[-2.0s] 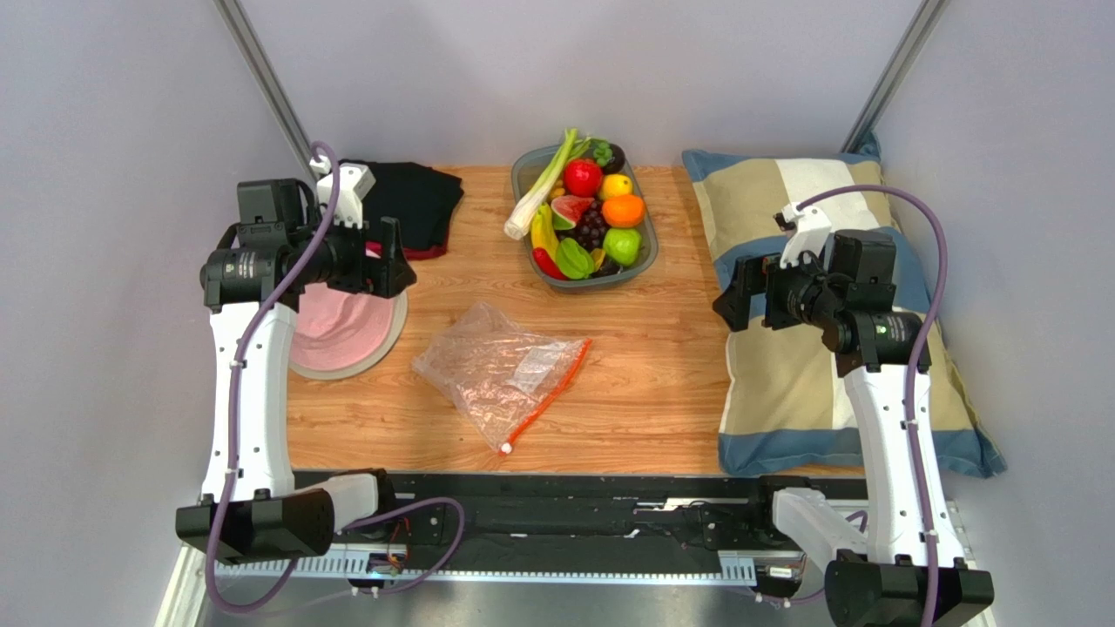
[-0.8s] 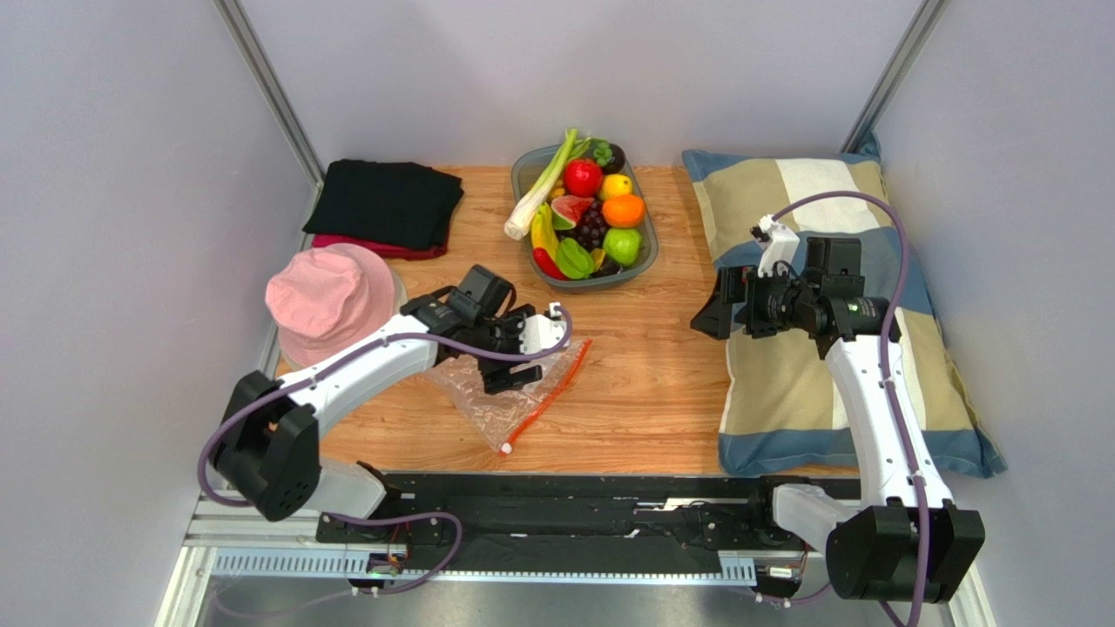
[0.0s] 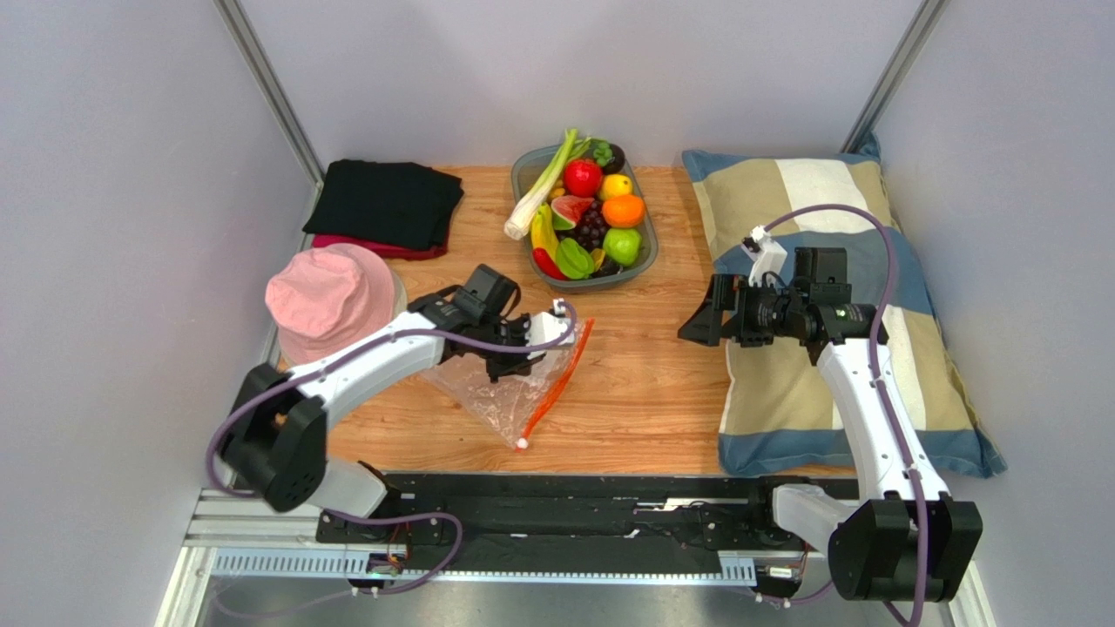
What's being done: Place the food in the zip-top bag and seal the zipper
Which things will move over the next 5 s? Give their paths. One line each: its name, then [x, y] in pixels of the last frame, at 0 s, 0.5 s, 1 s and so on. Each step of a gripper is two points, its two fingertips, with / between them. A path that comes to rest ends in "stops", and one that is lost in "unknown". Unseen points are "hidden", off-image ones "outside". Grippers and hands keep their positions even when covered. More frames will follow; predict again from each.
clear zip-top bag with orange zipper: [510, 371] [528, 359] [531, 352] [528, 349] [528, 348] [592, 331] [576, 320] [571, 319] [561, 310] [552, 313] [500, 306]
robot's left gripper: [529, 373]/[529, 373] [529, 347]/[529, 347] [534, 340]/[534, 340] [534, 334]/[534, 334] [518, 320]/[518, 320] [495, 289]/[520, 310] [523, 292]/[552, 304] [514, 292]/[541, 297] [507, 288]/[537, 292] [509, 277]/[530, 278] [453, 306]/[453, 306]
robot's right gripper: [679, 333]/[715, 332] [631, 313]/[656, 320] [590, 312]/[606, 319] [568, 325]/[580, 329] [567, 333]/[567, 333] [577, 319]/[577, 319] [563, 311]/[563, 311] [549, 305]/[549, 305] [541, 301]/[541, 301] [530, 301]/[530, 301] [549, 284]/[549, 284]

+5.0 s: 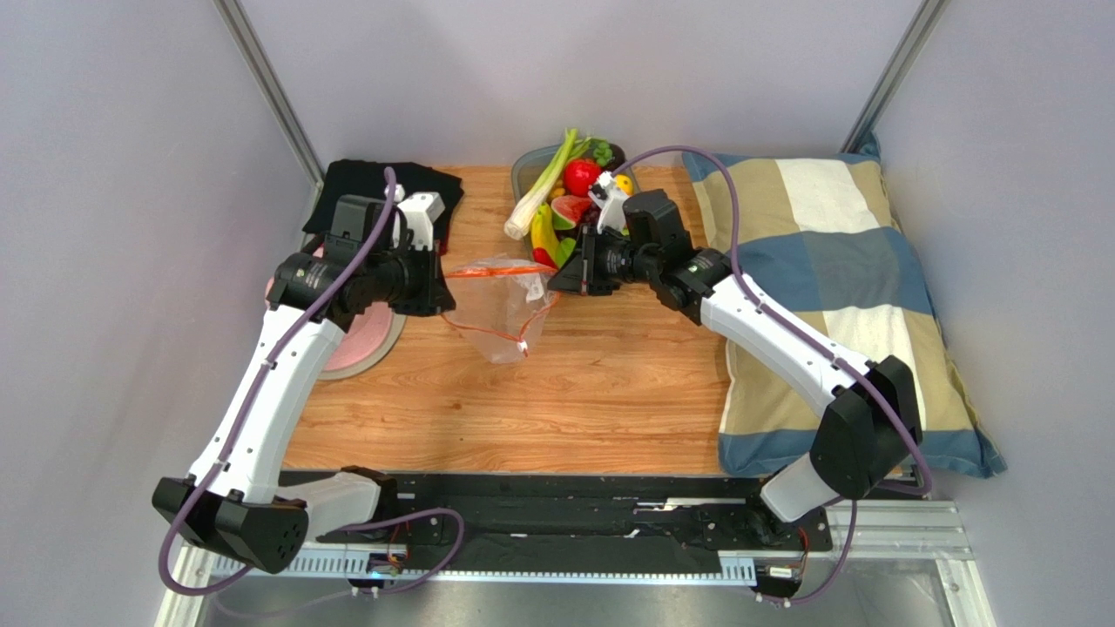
clear zip-top bag with orange zipper: [500, 305] [495, 332] [492, 333] [492, 329] [488, 331] [486, 329] [496, 323] [502, 319] [515, 311] [503, 314] [493, 311]
orange: hidden [624, 211] [624, 211] [624, 211] [624, 211] [624, 211] [622, 173] [543, 284] [524, 304] [497, 345] [488, 351]
robot's left gripper: [453, 304]/[453, 304] [472, 317]/[472, 317] [488, 314]/[488, 314] [491, 307]/[491, 307] [490, 308]/[490, 308] [488, 306]/[488, 306] [493, 302]/[493, 302] [497, 301]/[497, 301] [501, 303]/[501, 303] [492, 298]/[492, 298] [485, 295]/[485, 295]
robot's right gripper: [551, 284]/[551, 284] [534, 308]/[536, 308] [572, 246]/[607, 236] [607, 215]/[639, 185] [608, 233]/[631, 199] [617, 220]/[627, 203] [612, 188]/[627, 170] [535, 301]/[545, 286] [509, 309]/[523, 296] [494, 308]/[524, 283] [548, 230]/[583, 213]

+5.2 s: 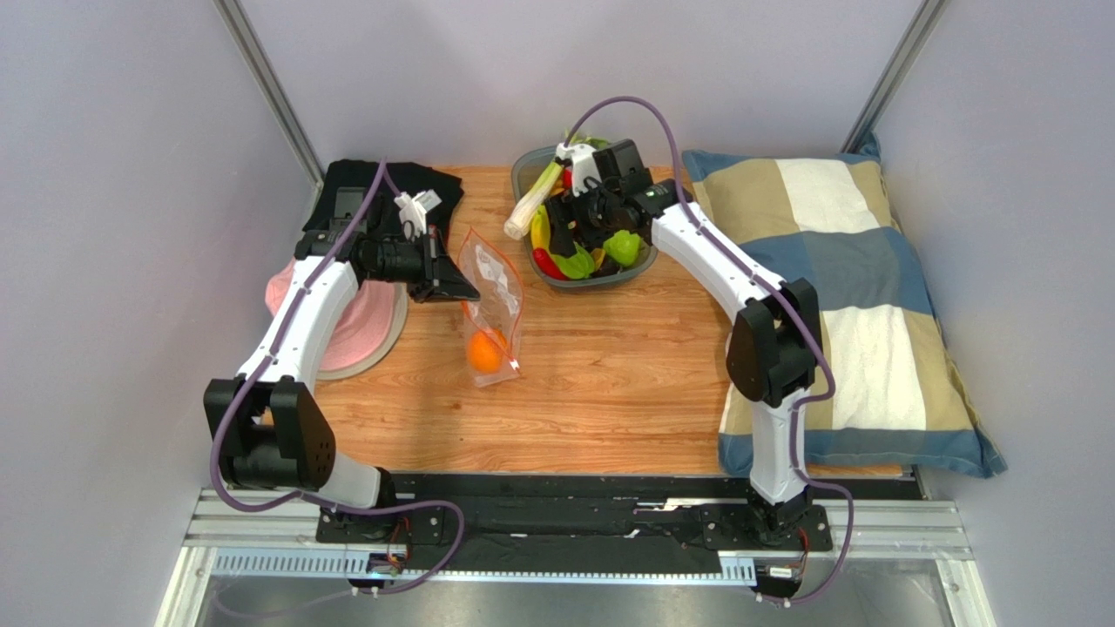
green starfruit: [575, 260] [574, 259] [574, 257] [580, 239] [549, 247] [502, 268] [498, 298] [493, 317] stops
robot's right gripper: [553, 249]/[584, 232] [561, 261]/[585, 247] [573, 259]/[581, 255] [585, 239]/[589, 236] [554, 240]/[558, 238] [493, 284]/[497, 283] [497, 303]/[521, 290] [566, 230]/[599, 218] [608, 241]/[642, 226] [564, 235]/[595, 221] [536, 213]/[565, 209]

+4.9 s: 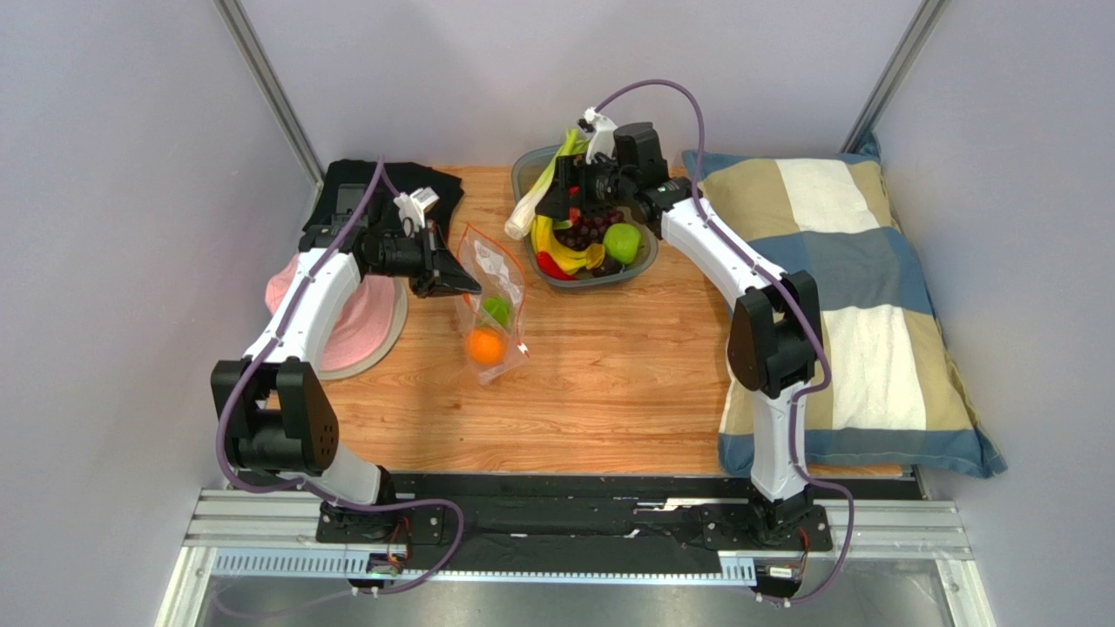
green starfruit: [495, 315] [495, 315] [495, 315] [495, 315] [495, 315] [498, 315] [502, 314] [506, 317] [503, 321] [490, 323] [476, 336]
bunch of yellow bananas: [559, 240] [559, 240] [556, 235] [557, 221] [551, 203] [527, 209] [489, 262] [496, 278] [495, 265] [500, 237] [501, 262]
robot's right gripper: [538, 210]/[567, 204] [543, 224]/[555, 225] [562, 213]/[562, 213] [572, 189]/[572, 190] [572, 172]/[573, 172] [557, 178]/[557, 178] [519, 235]/[519, 235] [520, 248]/[520, 248] [520, 226]/[520, 227] [528, 198]/[529, 199] [520, 221]/[520, 221]

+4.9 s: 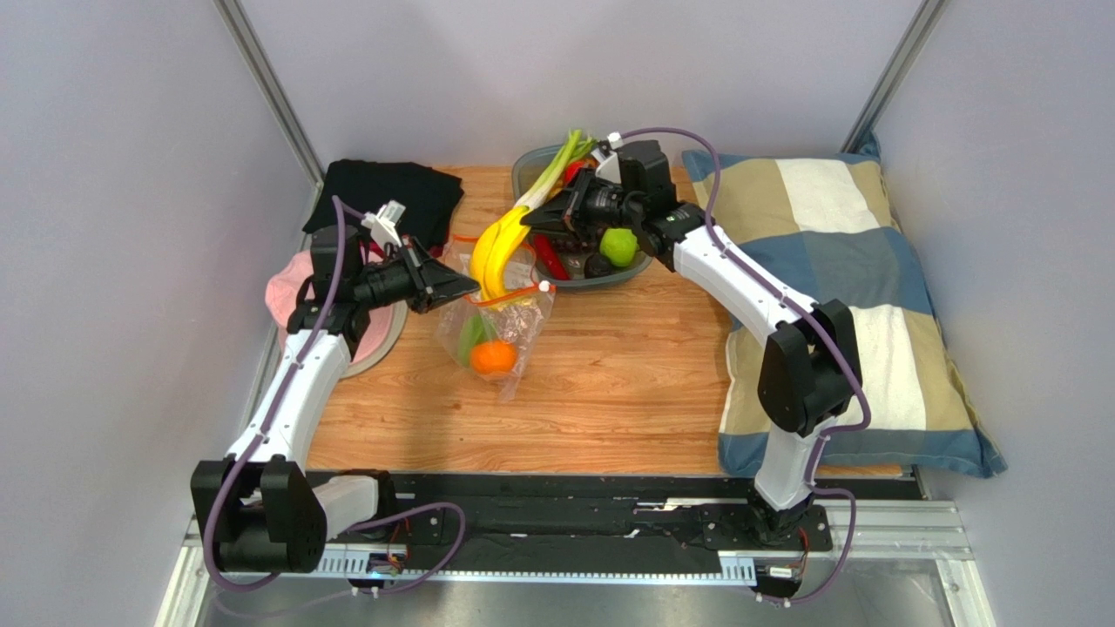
clear zip-top bag with orange zipper: [495, 313] [511, 299] [499, 315] [517, 310] [515, 314] [509, 313] [526, 331] [533, 337] [529, 334] [511, 322] [500, 322]
orange: [493, 357] hidden [479, 354] hidden hidden hidden [564, 385] [564, 385] [555, 384] [519, 380] [516, 381]
green starfruit: [476, 336] hidden hidden [509, 308] [504, 312] [500, 314] [539, 344] [554, 355] [554, 355] hidden [500, 340]
bunch of yellow bananas: [500, 258] [508, 295] [497, 332] [504, 328] [502, 333] [493, 332] [516, 343] [523, 347] [518, 346] [504, 343] [493, 341]
robot's left gripper: [478, 283]/[478, 283] [474, 271]/[474, 271] [489, 280]/[489, 280] [492, 283]/[492, 283] [491, 286]/[491, 286] [474, 279]/[474, 279] [488, 313]/[491, 312] [483, 334]/[506, 327] [490, 315]/[490, 315] [479, 316]/[479, 316] [474, 308]/[474, 308]
robot's right gripper: [524, 221]/[525, 222] [517, 256]/[517, 256] [495, 295]/[499, 294] [527, 263]/[553, 254] [546, 298]/[569, 292] [536, 303]/[536, 303] [529, 321]/[529, 321] [544, 323]/[544, 323] [542, 314]/[542, 314] [530, 288]/[537, 287] [574, 222]/[601, 217]

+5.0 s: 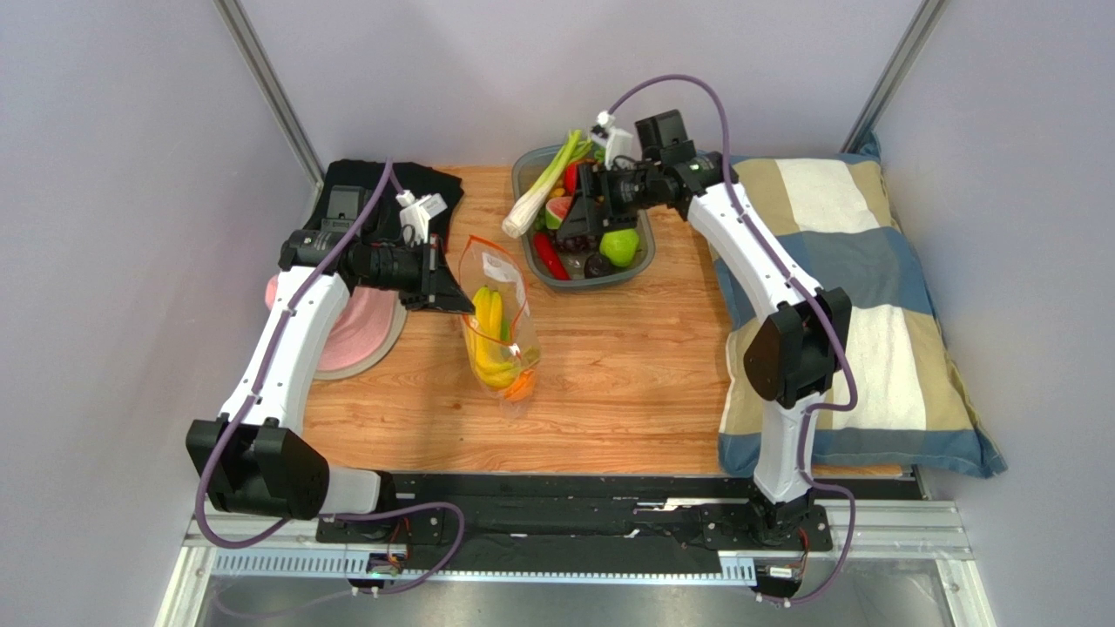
green apple: [618, 246] [618, 246] [620, 247] [619, 250] [603, 192] [504, 213] [500, 273] [503, 336] stops
robot's right gripper: [559, 235]/[584, 233] [598, 235]/[631, 213] [602, 250]/[631, 222] [606, 262]/[628, 239] [597, 218]/[623, 196] [497, 214]/[514, 190] [485, 280]/[505, 263] [518, 233]/[544, 212] [548, 231]/[571, 193] [549, 245]/[563, 204] [553, 233]/[558, 213]

